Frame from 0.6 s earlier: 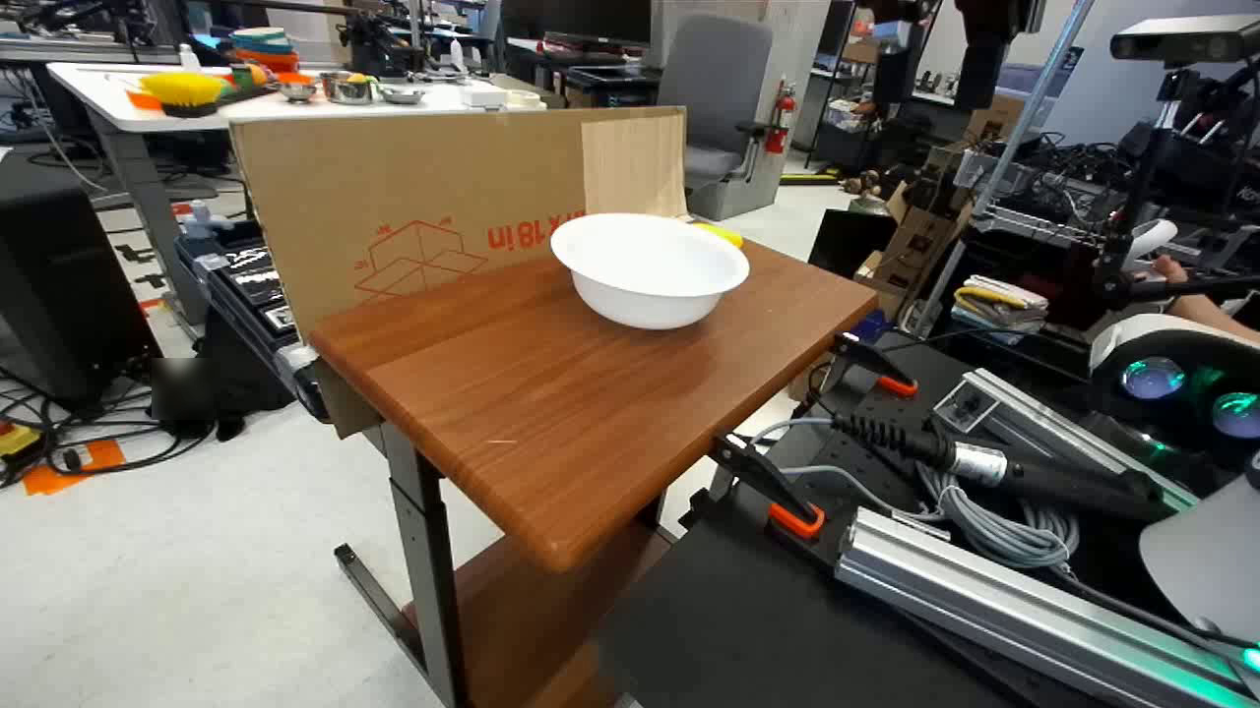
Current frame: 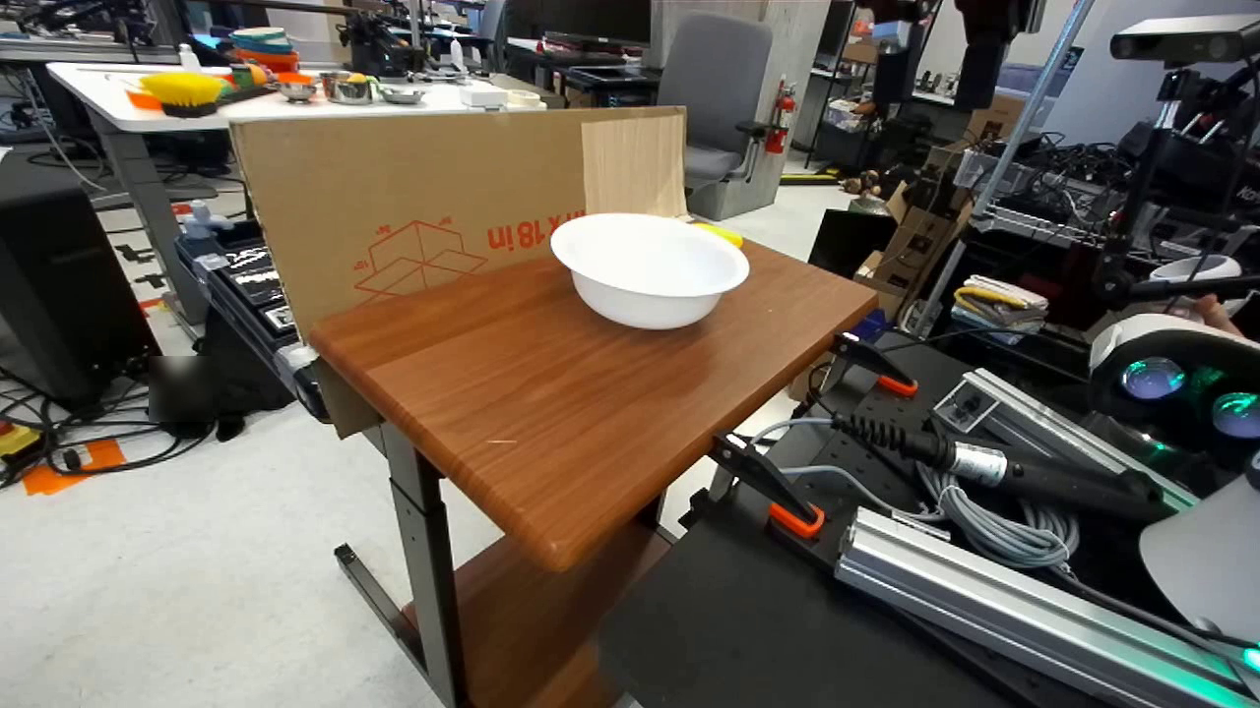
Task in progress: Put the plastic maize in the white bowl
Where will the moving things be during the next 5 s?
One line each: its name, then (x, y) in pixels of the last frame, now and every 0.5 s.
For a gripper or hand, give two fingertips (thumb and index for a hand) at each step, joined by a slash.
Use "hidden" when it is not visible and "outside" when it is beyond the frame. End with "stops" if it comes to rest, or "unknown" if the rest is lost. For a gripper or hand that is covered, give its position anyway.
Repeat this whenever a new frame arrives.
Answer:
operator's hand: (1205, 295)/(1177, 299) (1203, 296)/(1176, 301) (1202, 297)/(1176, 302) (1141, 302)/(1110, 308) (1063, 305)/(1037, 311) outside outside (1063, 320)/(1038, 322) (1012, 345)/(988, 349) (986, 362)/(967, 368) outside
gripper: (969, 108)/(896, 105) (969, 108)/(896, 105) (969, 108)/(896, 105) (964, 104)/(894, 104) (919, 66)/(864, 69) (897, 77)/(845, 78) (858, 80)/(828, 85) (833, 107)/(803, 112) (792, 102)/(757, 106) (769, 139)/(743, 153) (722, 153)/(697, 170)

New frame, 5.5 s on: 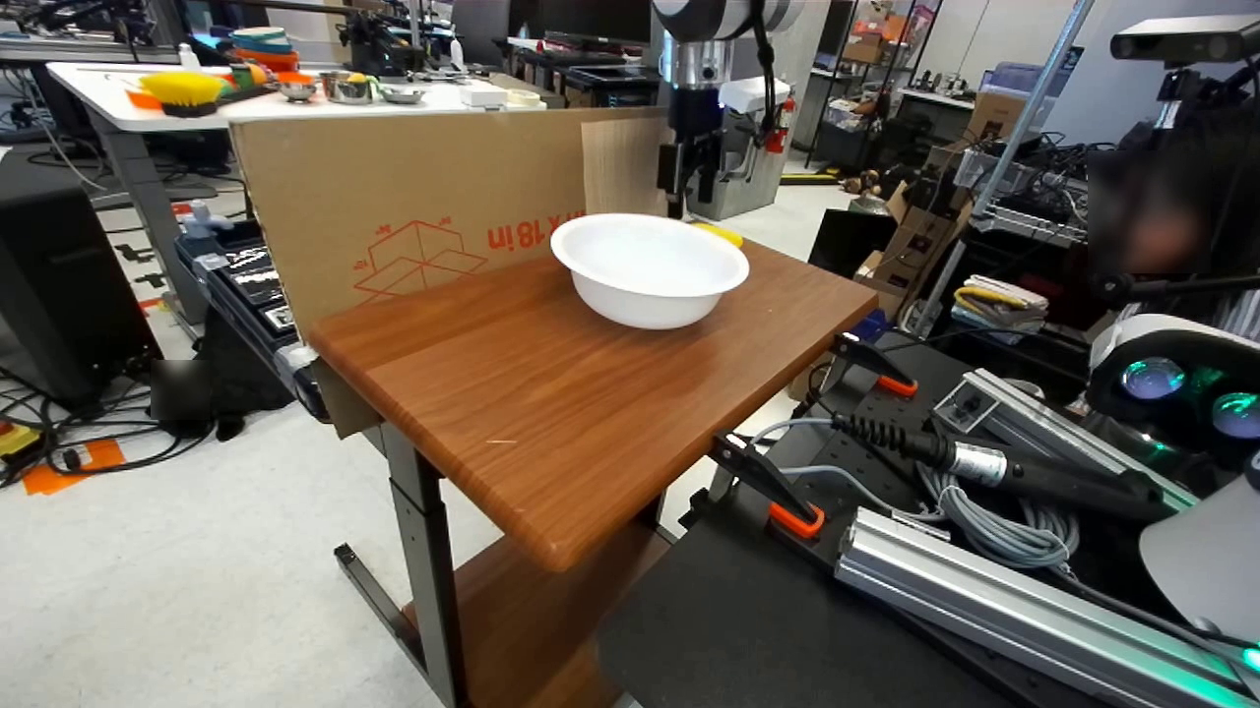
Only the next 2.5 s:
yellow plastic maize: (713, 238) (713, 238) (710, 238) (708, 215) (671, 203) (647, 232)
gripper: (704, 201)/(677, 217) (710, 222)/(684, 237) (720, 240)/(701, 250) (723, 223)/(713, 228) (680, 203)/(670, 210) (641, 234)/(629, 244)

